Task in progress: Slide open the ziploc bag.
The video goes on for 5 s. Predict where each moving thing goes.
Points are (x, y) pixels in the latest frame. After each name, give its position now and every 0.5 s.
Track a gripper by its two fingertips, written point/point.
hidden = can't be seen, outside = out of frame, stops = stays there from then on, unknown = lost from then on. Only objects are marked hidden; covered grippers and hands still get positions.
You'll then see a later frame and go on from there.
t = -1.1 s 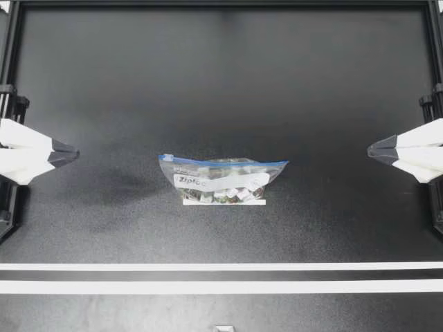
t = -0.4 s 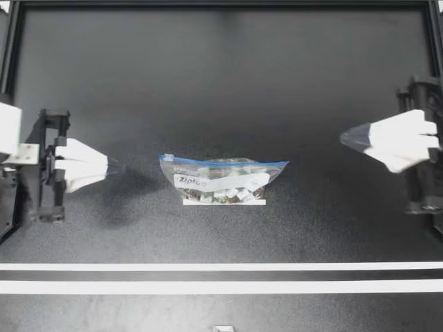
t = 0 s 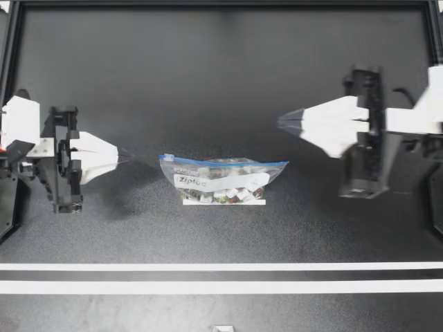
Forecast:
left gripper: (133, 155)/(133, 158) (143, 149)/(144, 171) (162, 151)/(164, 173) (164, 157)/(166, 172) (166, 162)/(167, 170) (168, 167)/(168, 170) stops
right gripper: (278, 120)/(278, 124) (203, 112)/(201, 130) (163, 125)/(159, 144) (163, 137)/(160, 151) (163, 148)/(161, 158) (167, 157)/(167, 164) (191, 160)/(191, 165) (216, 161)/(216, 165) (241, 160)/(241, 164) (266, 160)/(266, 164) (281, 159)/(281, 163)

